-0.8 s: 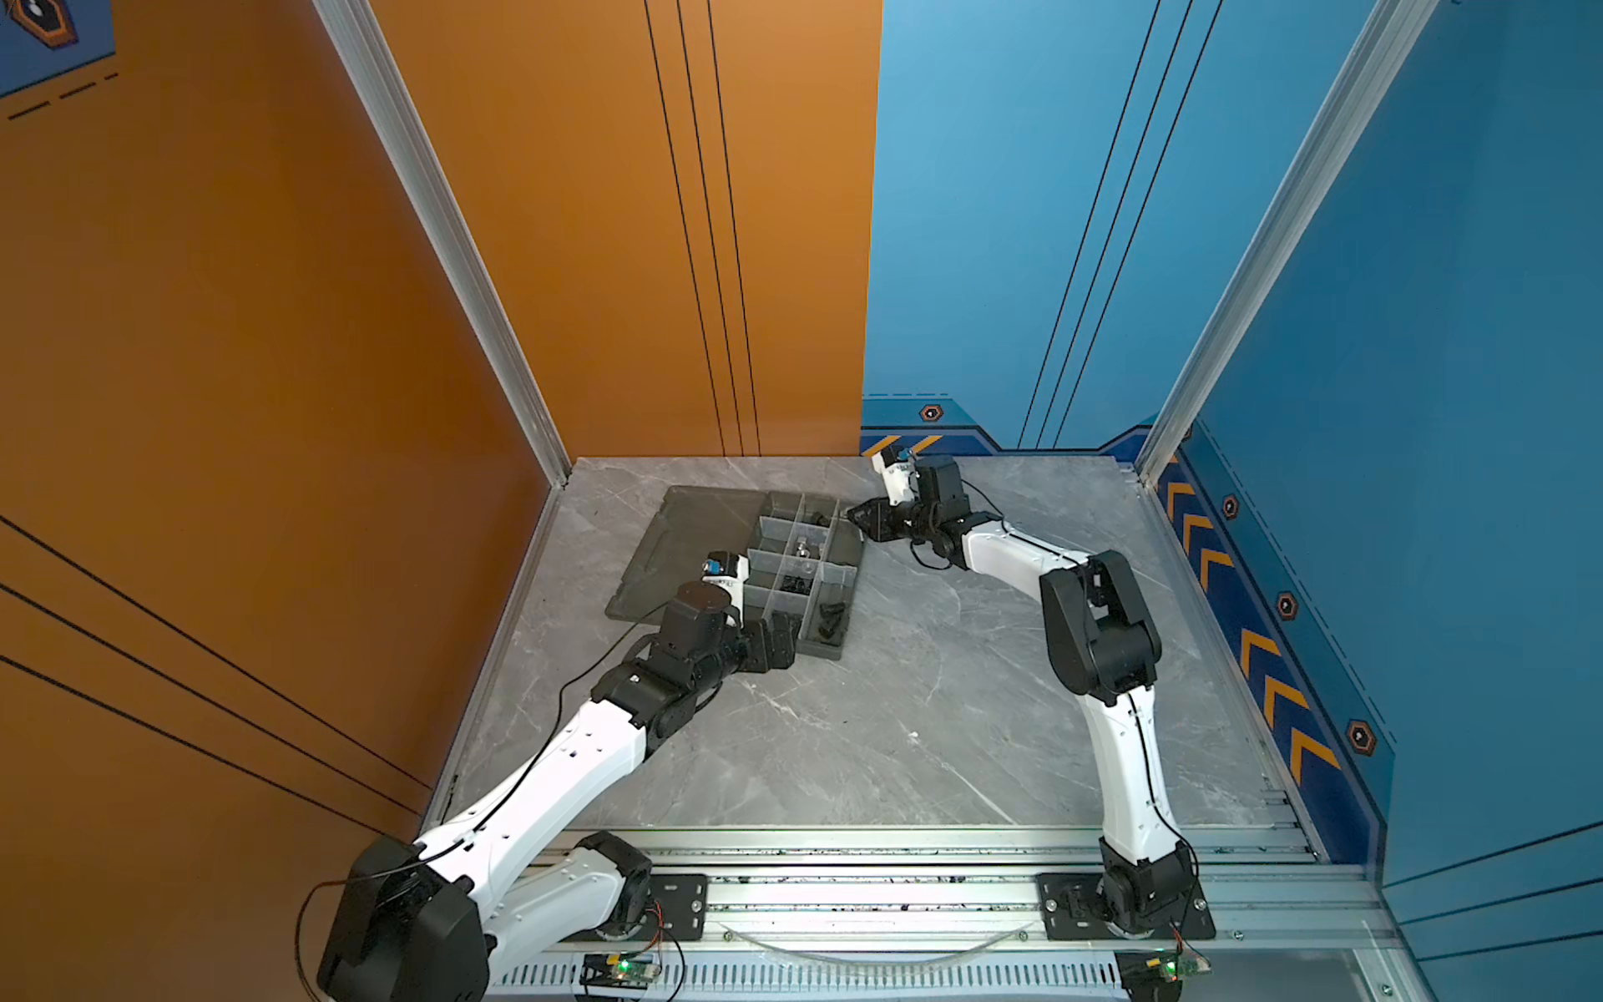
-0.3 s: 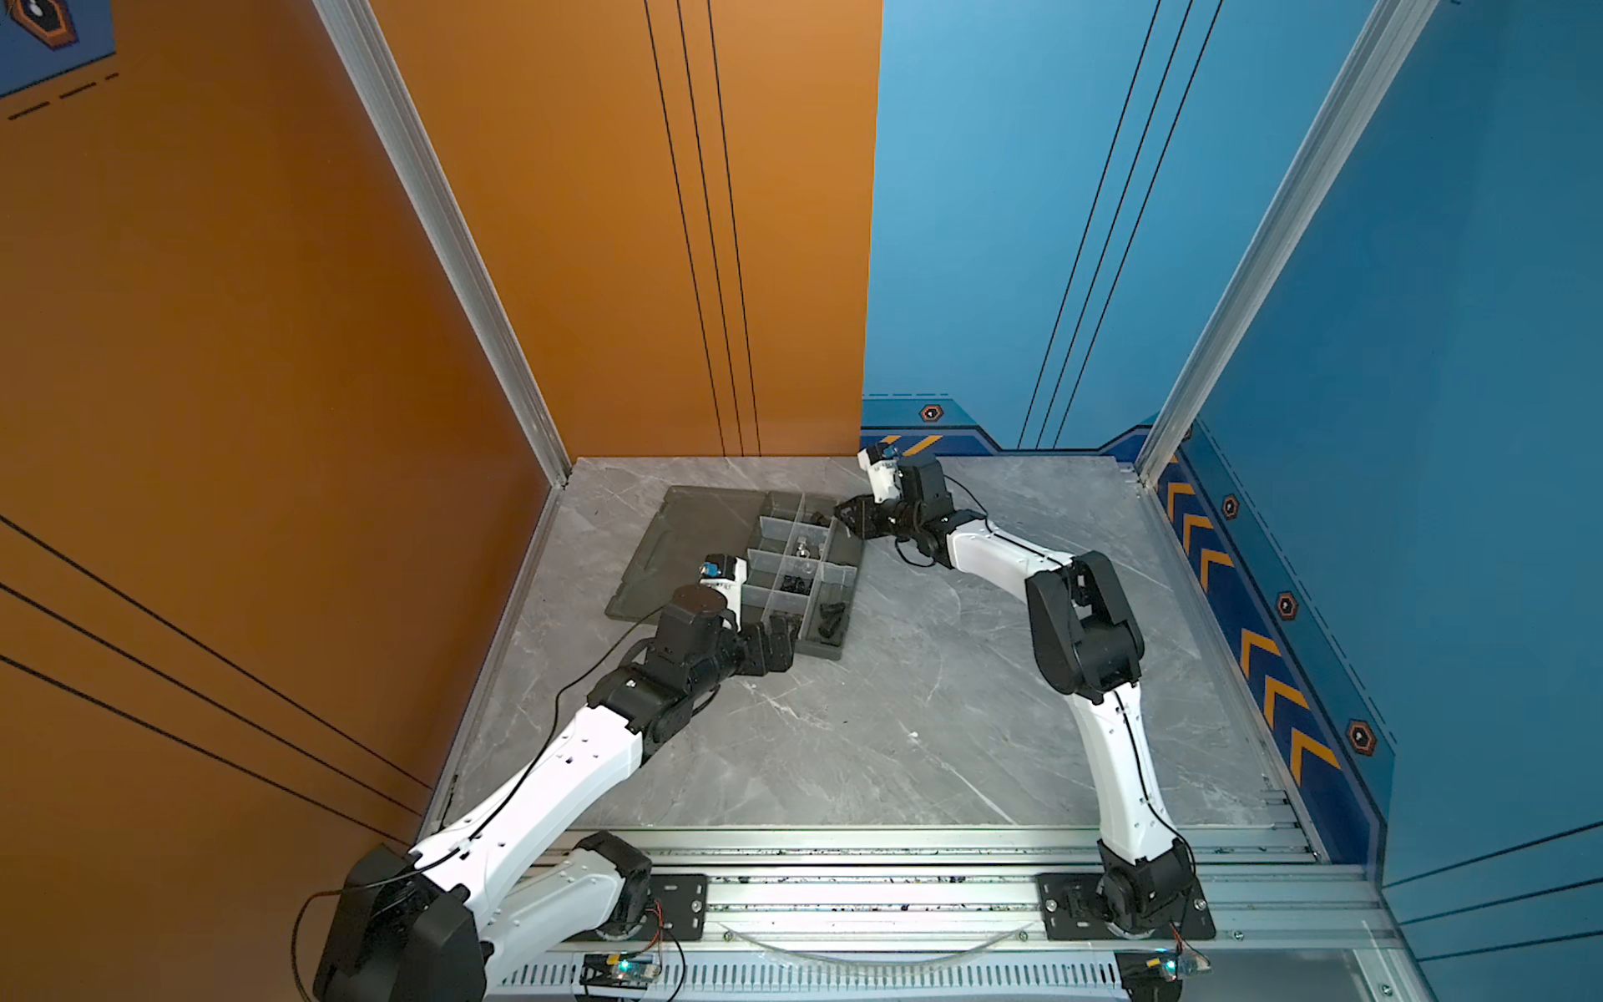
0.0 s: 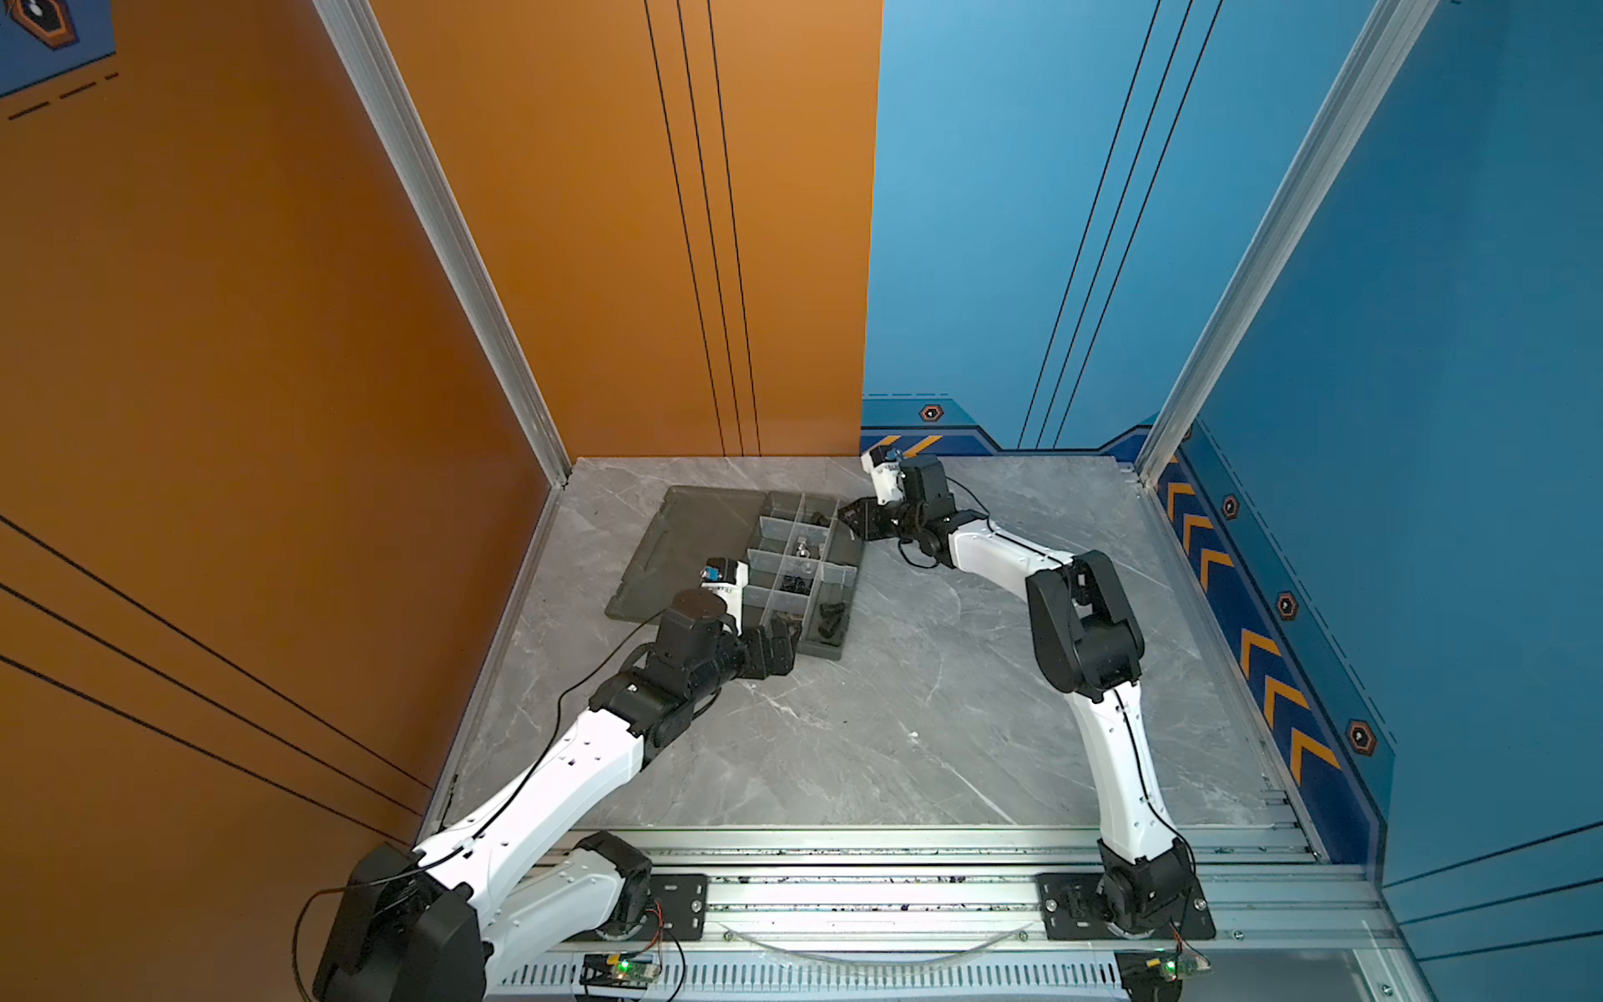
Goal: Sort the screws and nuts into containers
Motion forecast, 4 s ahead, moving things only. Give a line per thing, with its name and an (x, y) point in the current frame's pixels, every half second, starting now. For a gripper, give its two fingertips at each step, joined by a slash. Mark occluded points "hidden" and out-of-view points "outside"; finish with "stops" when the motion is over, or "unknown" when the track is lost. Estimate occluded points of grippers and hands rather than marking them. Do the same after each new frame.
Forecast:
robot's left gripper: (742, 624)/(799, 626) (741, 620)/(798, 623) (705, 612)/(769, 617) (637, 600)/(705, 599) (609, 606)/(675, 603) (612, 615)/(674, 609) (618, 616)/(678, 610) (626, 602)/(686, 598) (632, 602)/(691, 601)
robot's right gripper: (841, 513)/(850, 512) (841, 517)/(860, 516) (884, 529)/(907, 520) (947, 563)/(975, 555) (1012, 587)/(1042, 587) (1037, 600)/(1069, 601) (1031, 602)/(1079, 602) stops

